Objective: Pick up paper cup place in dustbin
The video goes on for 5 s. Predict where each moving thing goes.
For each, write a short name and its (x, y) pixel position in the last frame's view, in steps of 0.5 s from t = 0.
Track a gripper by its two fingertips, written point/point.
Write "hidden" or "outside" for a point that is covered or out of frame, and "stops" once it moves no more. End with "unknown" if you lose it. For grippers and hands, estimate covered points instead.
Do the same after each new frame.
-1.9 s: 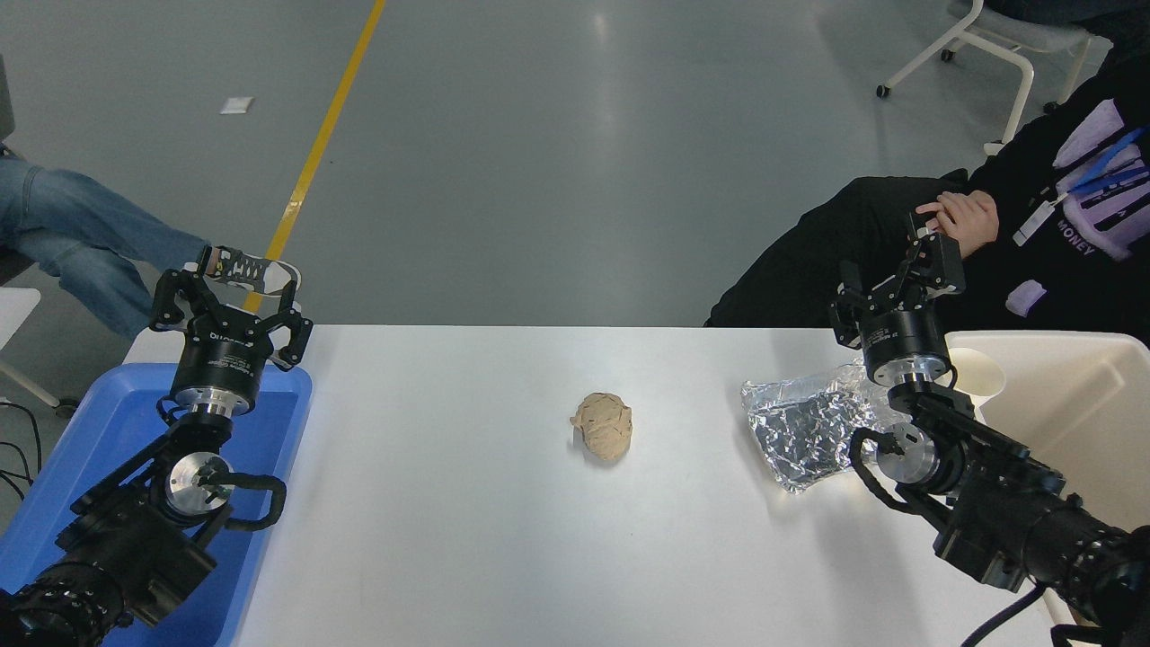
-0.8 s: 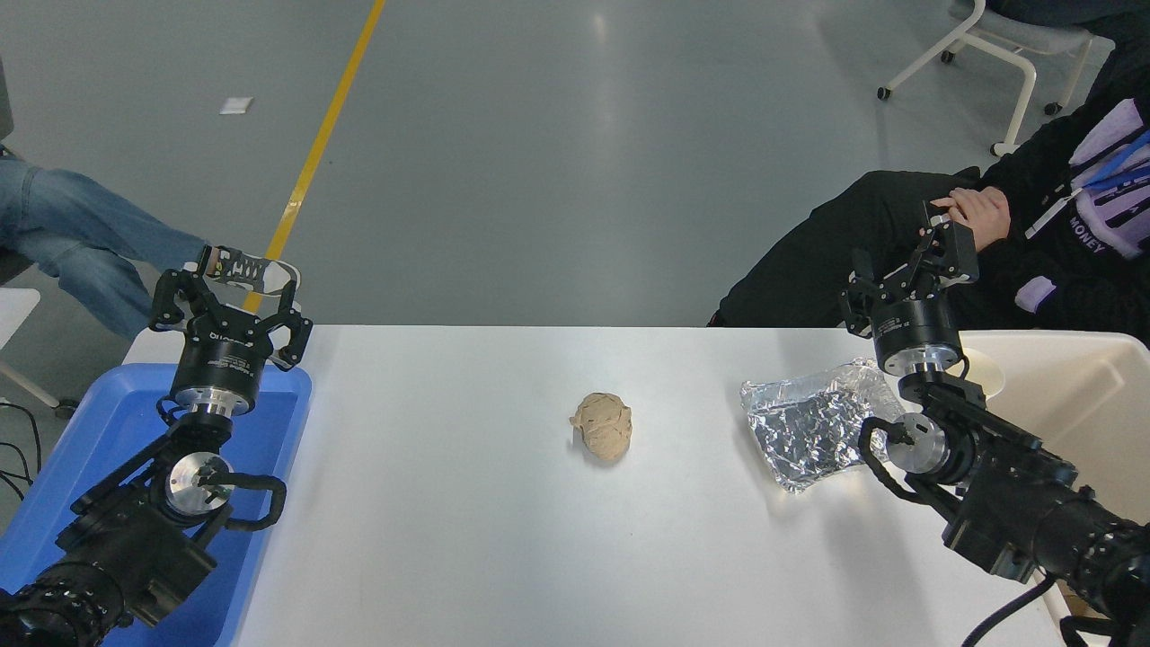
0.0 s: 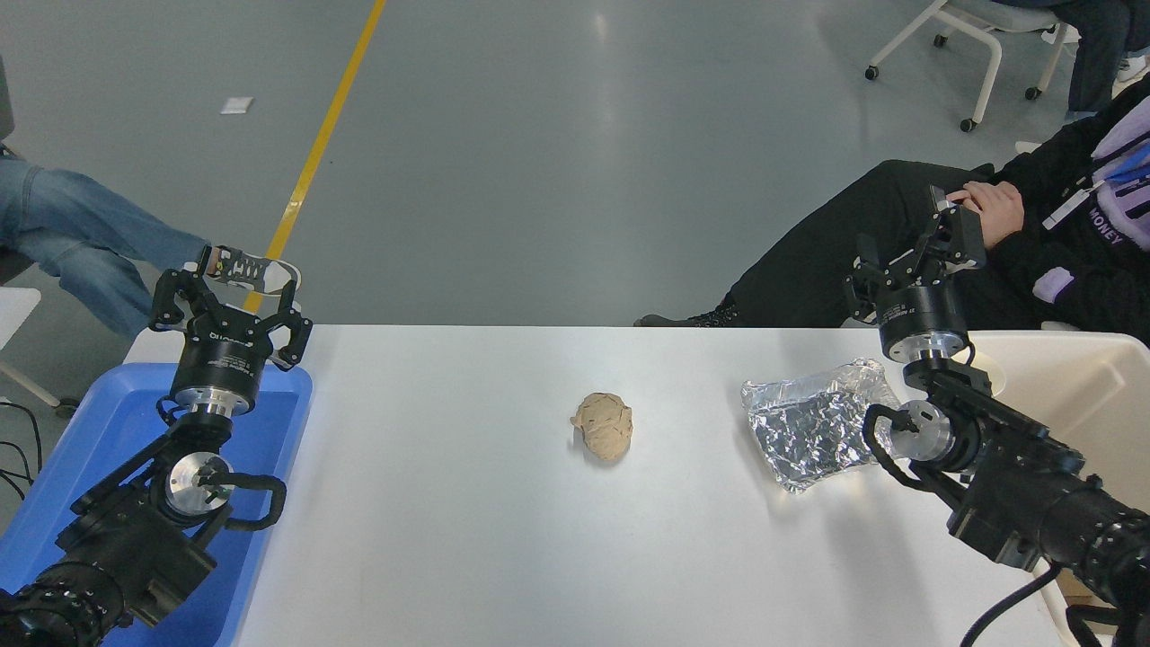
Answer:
robot's right gripper: (925, 188)/(863, 234) (910, 199)/(862, 251) (928, 185)/(888, 245) (912, 195)/(918, 259) (845, 230)/(902, 258) (906, 256)/(998, 259) (921, 217)/(1030, 215) (882, 198)/(985, 216) (933, 231)/(1036, 247) (971, 295)/(1064, 313) (962, 336)/(1042, 364)

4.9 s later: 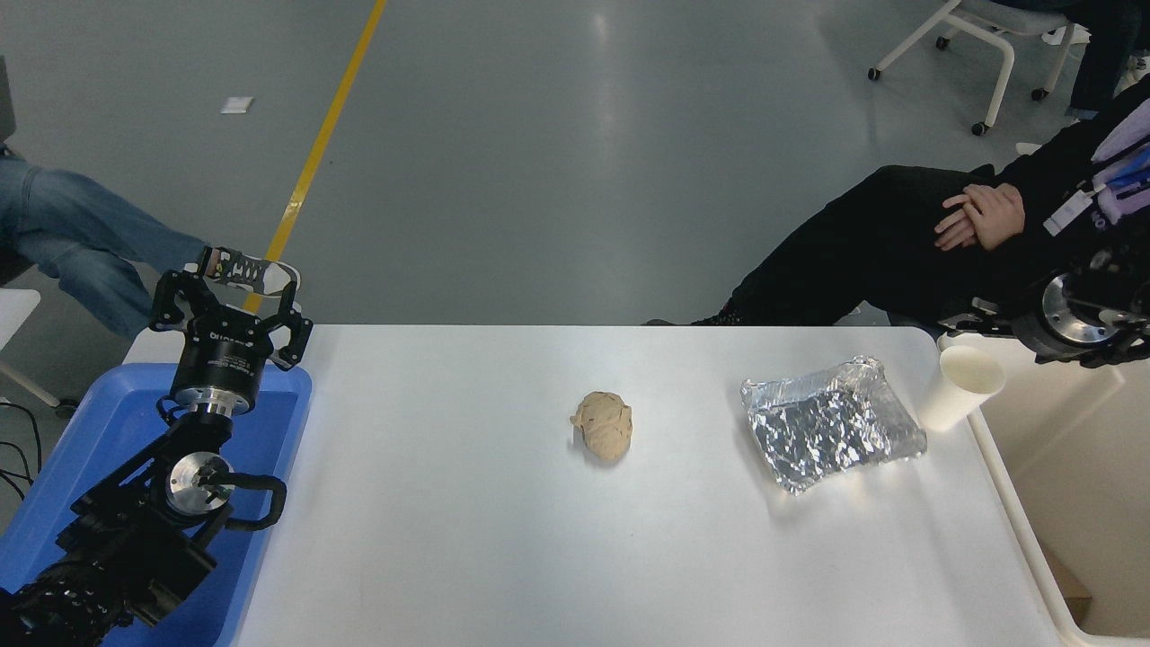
white paper cup: (960, 390) (960, 390) (960, 390) (959, 390) (953, 393) (951, 395) (971, 371) (973, 336) (983, 256) (1040, 226) (1109, 316)
robot's right gripper: (960, 332)/(1042, 357) (976, 356)/(1051, 391) (968, 365)/(1034, 403) (972, 371)/(1022, 402) (989, 395)/(998, 401) (994, 405)/(994, 405) (1017, 378)/(1017, 378) (1025, 330)/(1025, 330) (1028, 240)/(1028, 240) (1088, 199)/(1088, 199) outside

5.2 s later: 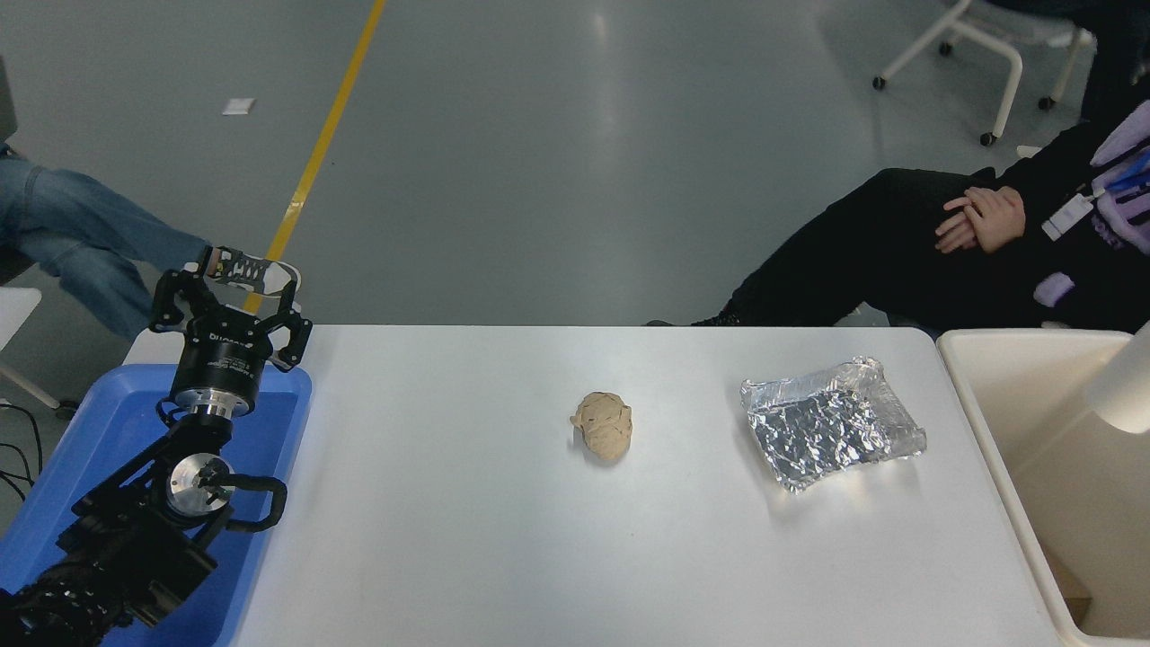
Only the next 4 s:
white paper cup: (1134, 377) (1129, 416) (1126, 440) (1124, 439) (1123, 459) hidden hidden hidden hidden
robot's right gripper: outside outside outside outside outside outside (1056, 383)/(1135, 433) (930, 370)/(1022, 398) (835, 303)/(935, 304)

